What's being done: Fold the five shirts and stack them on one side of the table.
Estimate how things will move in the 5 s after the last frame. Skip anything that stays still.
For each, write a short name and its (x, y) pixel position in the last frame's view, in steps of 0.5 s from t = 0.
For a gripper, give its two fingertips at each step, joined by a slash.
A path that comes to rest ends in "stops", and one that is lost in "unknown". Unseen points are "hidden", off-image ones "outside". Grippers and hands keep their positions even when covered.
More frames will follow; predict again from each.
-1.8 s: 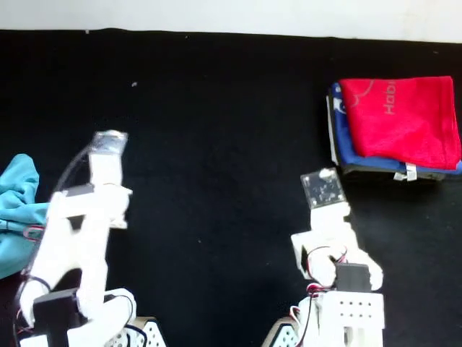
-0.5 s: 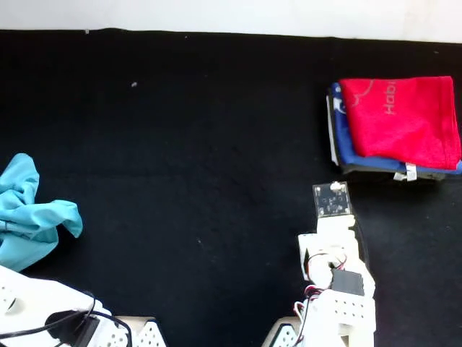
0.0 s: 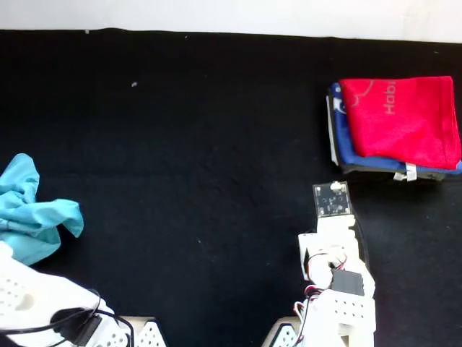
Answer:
turquoise T-shirt: (19, 218) (64, 178) (180, 208) (178, 204) (170, 203) (165, 203) (163, 203) (166, 203) (163, 204) (161, 203) (175, 176)
left gripper: outside (39, 158)/(48, 160) (166, 207)/(173, 210) (149, 241)/(174, 257) (138, 227)/(146, 231) (126, 232)/(137, 236) (113, 237)/(133, 242) (103, 236)/(142, 241) (106, 235)/(127, 237) (108, 233)/(118, 235) (108, 203)/(118, 204)
right gripper: (321, 260)/(330, 259) (321, 260)/(330, 259) (321, 260)/(330, 259) (321, 260)/(330, 259) (322, 261)/(331, 260) (269, 194)/(278, 192) (220, 141)/(232, 137) (189, 152)/(215, 142) (183, 176)/(199, 170) (187, 185)/(196, 180) (227, 137)/(237, 134)

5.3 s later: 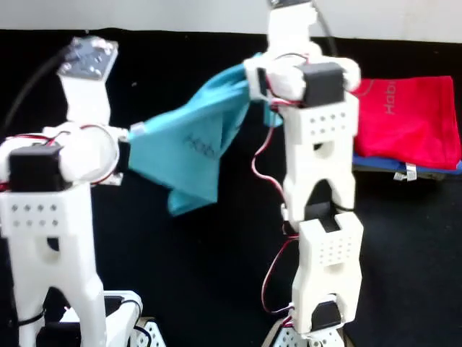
turquoise T-shirt: (198, 138) (208, 128) (200, 173) (194, 172) (192, 171) (191, 172) (199, 176) (205, 180) stops
left gripper: (107, 157)/(118, 157) (94, 138)/(105, 137) (76, 202)/(84, 201) (71, 208)/(80, 206) (70, 209)/(79, 207) (70, 209)/(79, 207) (74, 210)/(83, 208) (84, 217)/(93, 217) (86, 220)/(95, 220) stops
right gripper: (271, 79)/(281, 77) (275, 65)/(285, 63) (274, 118)/(307, 114) (265, 150)/(293, 143) (262, 159)/(286, 152) (267, 159)/(276, 157) (286, 153)/(294, 151) (275, 175)/(293, 170) (265, 177)/(290, 171) (269, 168)/(295, 162) (276, 162)/(297, 157)

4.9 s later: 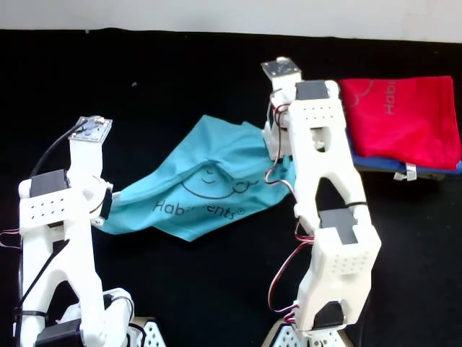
turquoise T-shirt: (206, 181) (205, 169) (204, 132) (199, 107) (214, 110) (239, 144) (235, 155) (224, 159) (214, 163) (206, 147) (211, 167)
left gripper: (86, 220)/(95, 220) (80, 197)/(89, 197) (61, 127)/(71, 128) (21, 72)/(33, 73) (11, 77)/(23, 78) (11, 95)/(23, 96) (16, 97)/(28, 98) (22, 95)/(35, 96) (29, 93)/(41, 94) (58, 79)/(69, 79) (89, 125)/(98, 127)
right gripper: (272, 160)/(298, 155) (289, 139)/(298, 137) (303, 64)/(314, 62) (346, 8)/(358, 8) (381, 14)/(398, 10) (414, 20)/(436, 13) (397, 14)/(417, 9) (366, 7)/(384, 5) (336, 0)/(351, 0) (305, 21)/(317, 19) (288, 85)/(298, 83)

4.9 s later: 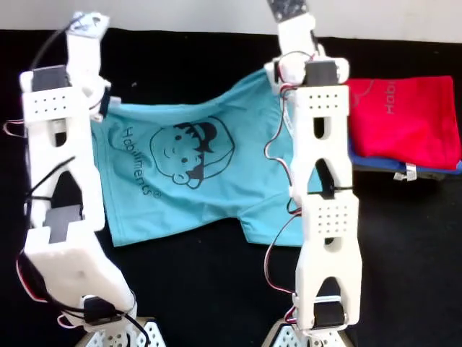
turquoise T-shirt: (211, 166) (214, 171) (219, 176) (220, 182) (220, 184) (220, 184) (219, 184) (217, 183) stops
left gripper: (88, 118)/(97, 119) (94, 154)/(102, 156) (96, 181)/(104, 184) (101, 217)/(109, 220) (106, 230)/(114, 234) (100, 231)/(125, 240) (93, 198)/(116, 205) (87, 175)/(104, 179) (83, 169)/(96, 171) (85, 179)/(98, 181) (100, 207)/(113, 211)
right gripper: (287, 79)/(296, 77) (295, 108)/(304, 107) (308, 140)/(317, 138) (314, 194)/(322, 192) (312, 216)/(321, 214) (305, 228)/(328, 224) (291, 193)/(316, 188) (280, 172)/(305, 167) (269, 165)/(292, 159) (254, 164)/(277, 156) (245, 166)/(268, 158)

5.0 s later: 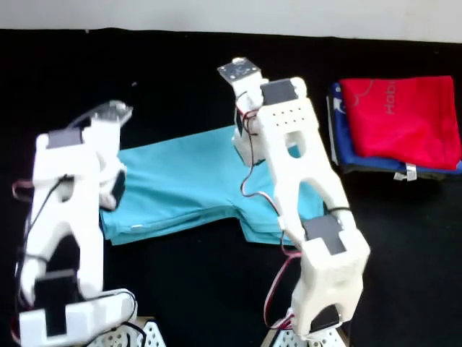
turquoise T-shirt: (215, 182) (215, 182) (215, 182) (215, 183) (215, 183) (215, 182) (211, 178) (205, 176) (201, 174) stops
left gripper: (100, 207)/(113, 211) (105, 227)/(119, 231) (109, 239)/(123, 243) (109, 239)/(123, 243) (109, 239)/(123, 243) (109, 239)/(123, 243) (109, 239)/(123, 243) (109, 239)/(123, 243) (109, 239)/(123, 243) (109, 239)/(123, 243) (104, 234)/(121, 235)
right gripper: (245, 166)/(268, 158) (254, 213)/(275, 203) (258, 241)/(277, 229) (256, 242)/(274, 228) (258, 240)/(267, 232) (267, 229)/(274, 224) (280, 193)/(287, 188) (282, 151)/(291, 147) (283, 136)/(298, 132) (287, 155)/(307, 149) (293, 159)/(310, 153)

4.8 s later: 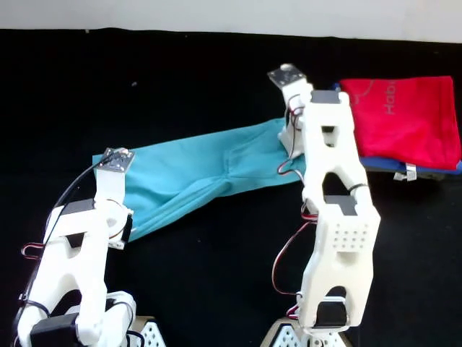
turquoise T-shirt: (201, 174) (201, 174) (201, 174) (201, 174) (193, 175) (157, 180) (139, 181) (170, 175) (186, 173) stops
left gripper: (109, 239)/(123, 243) (96, 225)/(119, 224) (83, 211)/(116, 205) (88, 214)/(124, 207) (90, 207)/(109, 204) (52, 200)/(60, 196) (55, 182)/(63, 179) (149, 159)/(157, 162) (193, 146)/(211, 154) (177, 147)/(202, 155) (181, 169)/(192, 172)
right gripper: (293, 158)/(310, 152) (292, 160)/(308, 155) (291, 163)/(306, 159) (301, 184)/(317, 180) (315, 193)/(332, 189) (319, 223)/(334, 219) (314, 252)/(327, 248) (312, 258)/(325, 254) stops

